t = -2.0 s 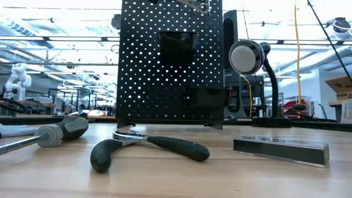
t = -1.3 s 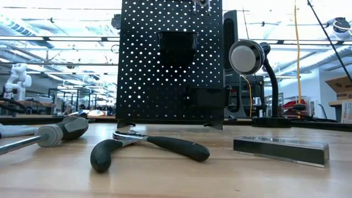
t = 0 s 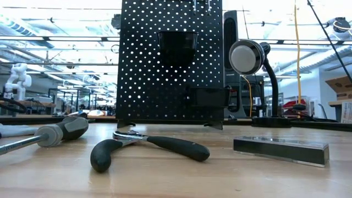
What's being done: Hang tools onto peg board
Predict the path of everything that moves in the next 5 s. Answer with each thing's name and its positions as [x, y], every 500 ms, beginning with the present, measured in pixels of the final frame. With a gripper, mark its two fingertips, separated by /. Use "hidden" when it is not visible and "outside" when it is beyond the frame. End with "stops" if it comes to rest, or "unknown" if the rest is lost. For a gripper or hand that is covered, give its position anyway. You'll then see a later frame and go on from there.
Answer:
robot's left gripper: outside outside outside [121, 18]/[132, 7] [121, 19]/[131, 10] [121, 20]/[131, 10] [122, 21]/[133, 12] [122, 21]/[133, 12] [124, 18]/[135, 7] stops

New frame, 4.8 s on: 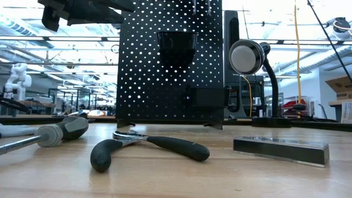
black rectangular case with clear lid: [281, 151] [281, 151] [281, 151] [281, 151] [281, 151] [281, 151] [277, 147] [257, 127] [232, 69] [220, 63] hidden
robot's right gripper: outside outside outside outside outside [276, 116]/[274, 118] [268, 165]/[267, 158] [263, 161]/[263, 158] [220, 62]/[225, 63] [216, 62]/[222, 62] [205, 69]/[212, 68]

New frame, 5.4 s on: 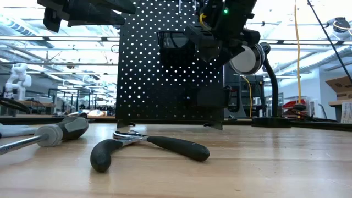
black-handled pliers: [147, 148] [147, 148] [147, 148] [147, 148] [147, 148] [149, 146] [155, 143] [167, 110] [186, 27] hidden hidden
robot's left gripper: [125, 20]/[136, 9] [126, 20]/[136, 9] [126, 20]/[136, 9] [123, 8]/outside outside outside outside outside outside outside outside
robot's right gripper: [200, 67]/[215, 66] [207, 52]/[220, 56] [177, 31]/[187, 47] [160, 92]/[175, 99] [158, 99]/[171, 105] [163, 142]/[175, 140] [170, 149]/[174, 148] [164, 116]/[166, 116] [166, 27]/[168, 28] outside outside

